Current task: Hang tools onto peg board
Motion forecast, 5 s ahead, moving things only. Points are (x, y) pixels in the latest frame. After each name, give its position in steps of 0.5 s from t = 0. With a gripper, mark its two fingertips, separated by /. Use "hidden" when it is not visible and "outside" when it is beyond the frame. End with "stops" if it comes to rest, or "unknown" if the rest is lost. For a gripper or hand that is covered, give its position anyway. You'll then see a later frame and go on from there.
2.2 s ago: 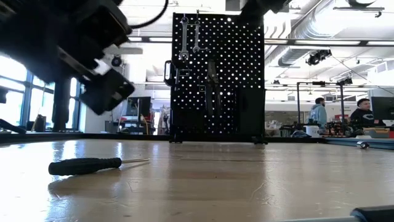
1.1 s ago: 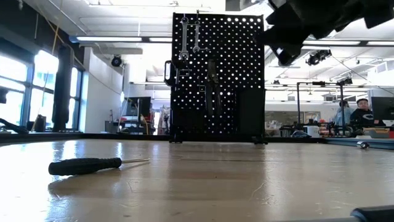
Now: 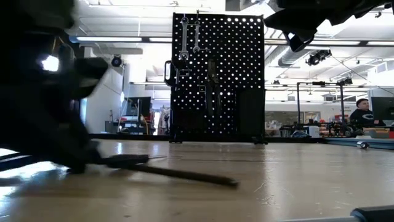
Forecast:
black-handled screwdriver: (130, 160) (180, 153) (201, 150) (203, 150) (216, 148) stops
blue T-handle hex key: (102, 166) (176, 155) (187, 150) (189, 150) (199, 150) (199, 150) (199, 150) (198, 150) (204, 149) (209, 119) (224, 77)
silver wire pegboard hook: hidden hidden (168, 139) (169, 139) (180, 141) (183, 145) (183, 145) (182, 145) (185, 146) stops
robot's left gripper: (90, 183)/(86, 186) (173, 159)/(171, 161) (177, 116)/(169, 120) (160, 130)/(146, 133) (173, 135)/(167, 142) (174, 140)/(171, 143) (164, 133)/(155, 136) (156, 122)/(147, 123) (152, 125)/(144, 127) (165, 107)/(158, 106) (176, 74)/(174, 72)
robot's right gripper: (277, 2)/(266, 20) (276, 41)/(268, 51) (268, 67)/(263, 71) (262, 86)/(258, 89) (261, 85)/(256, 89) (260, 82)/(255, 87) (227, 112)/(224, 116) (202, 161)/(203, 159) (199, 159)/(199, 158) (204, 111)/(204, 111) (220, 92)/(220, 92)

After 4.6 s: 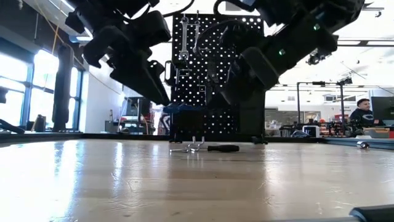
blue T-handle hex key: (211, 109) (229, 66) (240, 28) (241, 14) (237, 17) (231, 24) (230, 30) (206, 32) (208, 30) (217, 28) (227, 51)
robot's left gripper: (167, 104)/(161, 103) (177, 63)/(177, 59) (193, 15)/(195, 5) (193, 18)/(197, 6) (201, 23)/(205, 7) (207, 32)/(210, 19) (208, 26)/(208, 24) (192, 32)/(192, 31) (177, 12)/(177, 12) (208, 24)/(208, 24) (224, 44)/(224, 44)
robot's right gripper: (207, 107)/(207, 107) (224, 78)/(224, 78) (241, 26)/(241, 26) (240, 12)/(240, 12) (238, 18)/(238, 18) (229, 21)/(229, 21) (230, 26)/(230, 26) (235, 36)/(235, 36) (272, 68)/(273, 66) (292, 85)/(293, 84) (309, 111)/(310, 111)

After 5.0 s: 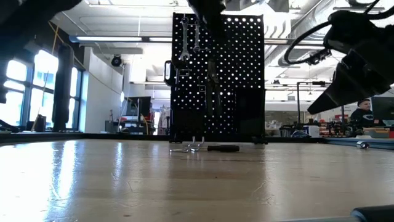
blue T-handle hex key: (227, 51) (229, 58) (231, 65) (234, 75) (239, 88) (241, 94) (241, 94) (241, 94) (241, 94) hidden hidden
silver wire pegboard hook: (188, 146) (188, 146) (188, 146) (188, 146) (188, 146) (188, 146) (188, 146) (188, 146) (188, 146) (188, 144) (190, 124)
robot's left gripper: (224, 44)/(224, 44) (224, 54)/(224, 54) (230, 56)/(230, 56) (234, 53)/(235, 55) (213, 21)/(212, 20) (175, 12)/(167, 5) (162, 105)/(152, 106) (175, 101)/(171, 102) (167, 111)/(163, 112) (171, 108)/(167, 110) (162, 119)/(156, 124)
robot's right gripper: (309, 111)/(310, 111) (306, 110)/(307, 110) (305, 108)/(306, 108) (305, 108)/(305, 108) (302, 96)/(299, 96) (259, 98)/(256, 98) (216, 127)/(216, 126) (206, 137)/(207, 136) (200, 135)/(201, 134) (199, 148)/(199, 148) (197, 143)/(197, 143)

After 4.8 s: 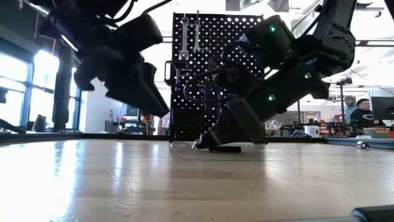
silver wire pegboard hook: (188, 143) (194, 96) (199, 49) (203, 10) (203, 2) hidden (199, 28) (207, 36) (211, 38) stops
robot's left gripper: (168, 111)/(163, 114) (175, 98)/(166, 106) (196, 45)/(191, 51) (201, 27)/(198, 30) outside (194, 17)/(194, 17) (192, 44)/(192, 44) (199, 45)/(199, 45) (204, 49)/(204, 49) stops
robot's right gripper: (198, 145)/(198, 145) (202, 113)/(202, 113) (209, 45)/(209, 45) (208, 25)/(208, 25) (212, 18)/(212, 18) (214, 44)/(214, 45) (232, 30)/(230, 35) (224, 15)/(224, 18) (217, 27)/(218, 29) (213, 29)/(213, 30) (214, 34)/(214, 34)

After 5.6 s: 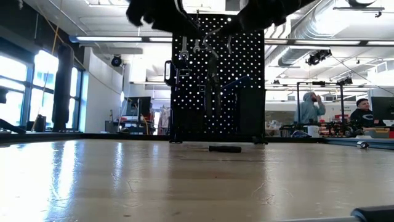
silver wire pegboard hook: (218, 42) hidden hidden hidden hidden hidden hidden (233, 20) (242, 30) (239, 32) (233, 31)
robot's left gripper: (201, 36)/(200, 38) (173, 20)/(171, 21) (169, 52)/(164, 55) (165, 63)/(160, 63) (165, 52)/(161, 46) (171, 40)/(168, 34) (170, 43)/(168, 39) (169, 48)/(167, 45) (167, 53)/(164, 51) stops
robot's right gripper: (221, 32)/(221, 32) outside outside outside outside outside (233, 4)/(233, 4) (233, 13)/(233, 13) (241, 22)/(241, 22) (243, 24)/(243, 24) (233, 19)/(233, 19)

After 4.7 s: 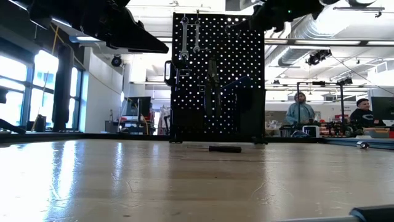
silver wire pegboard hook: (234, 32) (233, 30) (233, 26) (235, 21) (237, 22) (234, 29) (231, 37) (225, 47) (226, 30) stops
robot's left gripper: (168, 50)/(165, 48) (170, 54)/(167, 52) (170, 55)/(168, 54) (171, 56)/(169, 55) (171, 57)/(168, 56) (169, 59)/(166, 58) (185, 47)/(185, 48) (196, 51)/(198, 49) (219, 22)/(221, 18) (229, 20)/(230, 19) (230, 19)/(230, 19)
robot's right gripper: (236, 26)/(236, 26) (234, 25)/(234, 25) (235, 23)/(235, 23) (238, 13)/(238, 13) (239, 18)/(239, 18) (234, 33)/(234, 33) (234, 29)/(234, 29) (230, 40)/(230, 40) (233, 16)/(233, 16) stops

